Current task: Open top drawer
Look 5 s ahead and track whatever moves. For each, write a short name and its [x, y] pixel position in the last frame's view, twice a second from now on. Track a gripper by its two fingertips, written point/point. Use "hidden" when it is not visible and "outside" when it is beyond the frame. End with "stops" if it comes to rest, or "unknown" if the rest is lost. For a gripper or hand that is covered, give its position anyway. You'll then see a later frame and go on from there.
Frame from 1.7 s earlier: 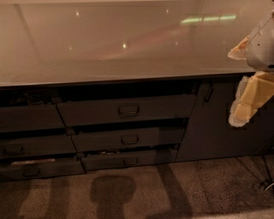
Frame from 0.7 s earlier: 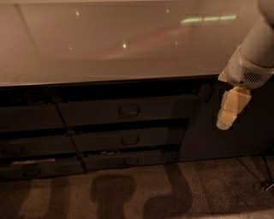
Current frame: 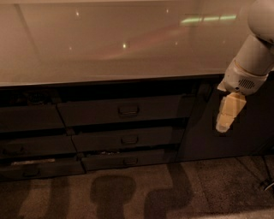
robot gripper: [221, 130]/[218, 88] [219, 135]/[206, 90] [218, 136]/[202, 90] [206, 129]/[196, 85] [189, 129]/[178, 86] [175, 130]/[162, 87] [177, 128]/[161, 87] [179, 127]/[159, 86] [181, 130]/[160, 87] [184, 134]/[164, 88] [184, 142]/[164, 94]

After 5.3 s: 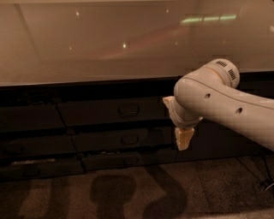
robot gripper: [182, 149]/[164, 99] [182, 146]/[165, 97] [184, 134]/[169, 90] [185, 134]/[169, 91] [186, 136]/[172, 95] [179, 129]/[167, 90] [176, 127]/[166, 89] [181, 128]/[169, 92] [183, 127]/[172, 92] [184, 124]/[174, 91] [182, 117]/[176, 97]

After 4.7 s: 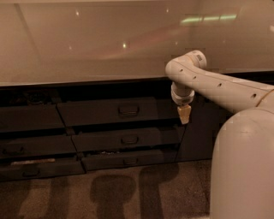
dark grey top drawer: [127, 107] [127, 107] [127, 108] [127, 109] [127, 109] [127, 110] [127, 110] [128, 111] [128, 112] stops
robot gripper: [185, 123]/[175, 90] [180, 115]/[176, 100] [177, 109]/[176, 105] [178, 110]/[177, 107] [178, 111]/[177, 107] [178, 112]/[177, 108] [179, 113]/[177, 109] [179, 115]/[178, 111] [180, 116]/[178, 112] [180, 117]/[179, 113] [181, 119]/[179, 115]

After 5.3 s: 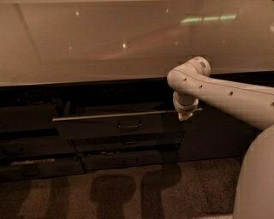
dark grey top drawer: [128, 114] [128, 115] [128, 116] [128, 117] [128, 118] [128, 118] stops
green chip bag: [116, 91] [116, 92] [116, 92] [115, 93] [115, 94] [115, 95] [115, 96] stops
robot gripper: [181, 120]/[180, 116] [182, 123]/[181, 119] [182, 124]/[181, 120] [183, 125]/[181, 121] [184, 127]/[182, 123] [184, 129]/[183, 125] [185, 131]/[183, 127] [185, 131]/[183, 127] stops

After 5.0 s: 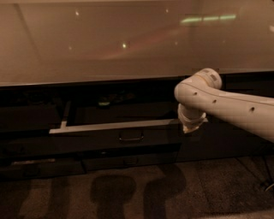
dark grey top drawer: [129, 121] [129, 123] [130, 127] [130, 127] [130, 127] [130, 127] [130, 127] [130, 127] [130, 127] [130, 128] [130, 130]
green chip bag: [115, 98] [114, 100] [115, 103] [114, 104] [114, 104] [114, 104] [114, 104] [114, 104] [114, 104] [114, 105] [114, 106]
robot gripper: [186, 133]/[184, 129] [190, 132]/[183, 119] [197, 128]/[179, 91] [196, 128]/[178, 90] [193, 124]/[179, 95] [189, 119]/[181, 102] [185, 113]/[182, 110] [179, 115]/[176, 112] [173, 117]/[169, 114] [168, 122]/[165, 119] [168, 133]/[165, 130]

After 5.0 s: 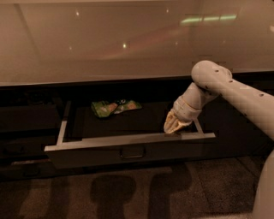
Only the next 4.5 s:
dark grey top drawer: [130, 130] [130, 131] [131, 133] [131, 138] [131, 143] [132, 150] [133, 157] [134, 162] [135, 164] [135, 166]
green chip bag: [114, 106] [114, 108] [115, 109] [114, 115] [115, 119] [115, 128] [115, 137] [115, 147] [116, 151] [116, 154]
robot gripper: [168, 133]/[165, 130] [165, 135]/[162, 132] [163, 139]/[160, 136] [164, 144]/[161, 141] [167, 154]/[164, 151] [178, 171]/[163, 151] [189, 187]/[163, 151] [193, 201]/[164, 156] [196, 210]/[165, 163] [197, 213]/[165, 165]

